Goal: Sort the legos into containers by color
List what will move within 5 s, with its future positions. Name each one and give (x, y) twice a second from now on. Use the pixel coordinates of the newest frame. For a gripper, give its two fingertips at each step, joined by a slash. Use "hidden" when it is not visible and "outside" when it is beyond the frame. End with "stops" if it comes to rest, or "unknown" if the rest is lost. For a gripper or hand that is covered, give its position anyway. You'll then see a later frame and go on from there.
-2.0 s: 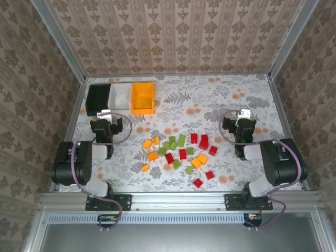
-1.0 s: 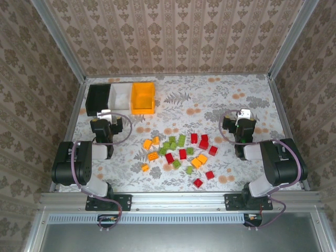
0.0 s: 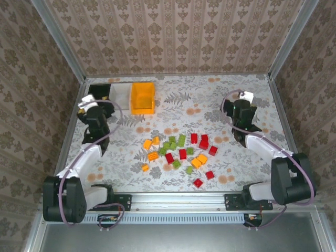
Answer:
black, white and orange joined bins: (121, 98) (121, 98) (121, 98) (134, 101) (148, 104) (162, 108) (168, 112) (170, 114) stops
robot's left gripper: (84, 108)/(102, 99) (87, 110)/(100, 97) (116, 93)/(129, 90) (125, 99)/(134, 98) (137, 104)/(141, 103) (171, 109)/(175, 109) (178, 114)/(182, 114) (175, 113)/(188, 113) (154, 109)/(173, 109) (139, 126)/(158, 125) (134, 126)/(153, 124)
robot's right gripper: (229, 100)/(248, 105) (216, 102)/(230, 110) (209, 105)/(224, 111) (210, 105)/(226, 111) (212, 105)/(228, 111) (216, 105)/(232, 112) (219, 106)/(235, 113) (221, 111)/(237, 118) (211, 139)/(226, 144) (210, 149)/(221, 152) (213, 147)/(218, 149)

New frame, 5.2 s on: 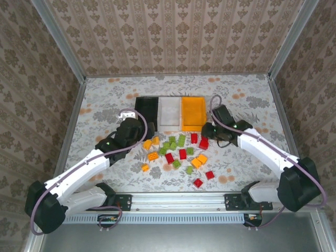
orange lego brick: (148, 144) (148, 144) hidden hidden hidden hidden hidden (148, 115) hidden (145, 111) (145, 111)
robot's left gripper: (130, 127)/(149, 125) (123, 133)/(142, 130) (129, 139)/(146, 137) (136, 141)/(152, 140) (141, 142)/(150, 142) (141, 138)/(147, 138) (139, 106)/(145, 105) (138, 102)/(154, 100) (143, 117)/(163, 117) (136, 135)/(154, 134) (135, 134)/(154, 134)
robot's right gripper: (204, 132)/(210, 133) (189, 112)/(196, 112) (188, 110)/(203, 112) (193, 115)/(207, 117) (194, 114)/(209, 116) (195, 113)/(210, 115) (198, 115)/(213, 118) (200, 115)/(215, 119) (196, 136)/(211, 137) (189, 151)/(200, 149) (185, 148)/(196, 147)

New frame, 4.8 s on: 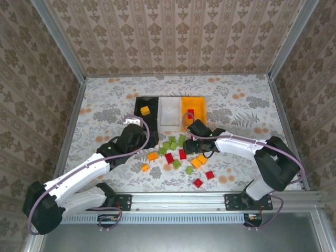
green lego brick: (190, 151) (190, 152) (191, 154) hidden hidden hidden hidden hidden (172, 115) stops
robot's left gripper: (136, 135)/(154, 134) (135, 135)/(153, 134) (134, 136)/(152, 134) (133, 136)/(152, 135) (133, 137)/(151, 135) (132, 137)/(150, 135) (127, 141)/(146, 138) stops
robot's right gripper: (187, 149)/(197, 147) (185, 147)/(195, 146) (187, 151)/(197, 149) (188, 156)/(198, 153) (190, 155)/(197, 153) (172, 127)/(180, 125) (162, 110)/(172, 108) (171, 115)/(186, 113) (198, 144)/(214, 143) (201, 145)/(211, 145) (203, 143)/(208, 142)

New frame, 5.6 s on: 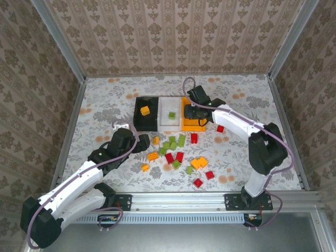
small red lego brick: (220, 129) (220, 129) (220, 129) hidden hidden hidden (189, 122) stops
robot's left gripper: (127, 141)/(145, 138) (127, 143)/(144, 139) (126, 144)/(144, 140) (125, 143)/(143, 139) (125, 144)/(142, 139) (124, 146)/(142, 141) (127, 147)/(144, 145) (143, 151)/(159, 155) (146, 153)/(159, 156) (148, 152)/(157, 155) (137, 120)/(147, 120)
robot's right gripper: (188, 112)/(194, 112) (189, 109)/(203, 110) (220, 117)/(234, 123) (218, 127)/(227, 131) (217, 123)/(222, 124) (190, 115)/(196, 115) (185, 108)/(200, 108) (193, 117)/(207, 117) (197, 113)/(212, 115) (198, 112)/(213, 114) (201, 111)/(215, 113)

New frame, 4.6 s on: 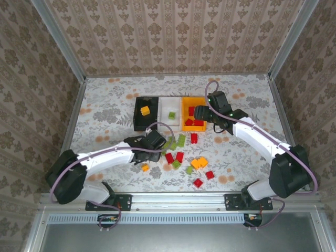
orange lego brick: hidden hidden (146, 115) (152, 110) stops
small orange lego brick: (145, 167) (145, 167) (145, 167) (145, 167) (145, 167) hidden hidden hidden (143, 117) stops
robot's left gripper: (147, 151)/(156, 153) (137, 113)/(146, 113) (137, 106)/(152, 106) (139, 131)/(158, 134) (140, 166)/(153, 167) (143, 167)/(151, 167) (141, 135)/(148, 135) (141, 111)/(148, 111) (138, 107)/(156, 106) (141, 131)/(160, 131) (136, 144)/(154, 142)
robot's right gripper: (198, 112)/(213, 114) (201, 111)/(216, 114) (203, 111)/(218, 114) (203, 115)/(218, 118) (203, 117)/(217, 120) (203, 117)/(217, 120) (203, 117)/(217, 120) (203, 117)/(218, 120) (199, 122)/(214, 124) (190, 139)/(201, 138) (193, 136)/(198, 136)

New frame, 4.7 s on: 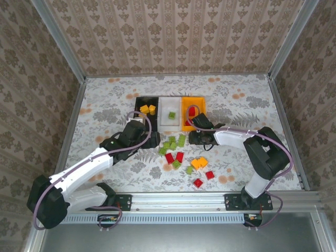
robot's left gripper: (138, 137)/(156, 136) (136, 144)/(154, 142) (137, 146)/(155, 144) (159, 140)/(173, 143) (169, 141)/(177, 145) (168, 144)/(176, 148) (169, 146)/(177, 149) (170, 147)/(175, 149) (170, 146)/(174, 148) (170, 110)/(174, 111) (167, 109)/(176, 111)
robot's right gripper: (192, 139)/(200, 139) (193, 128)/(198, 128) (188, 110)/(198, 111) (191, 115)/(205, 116) (201, 121)/(215, 122) (204, 119)/(218, 122) stops

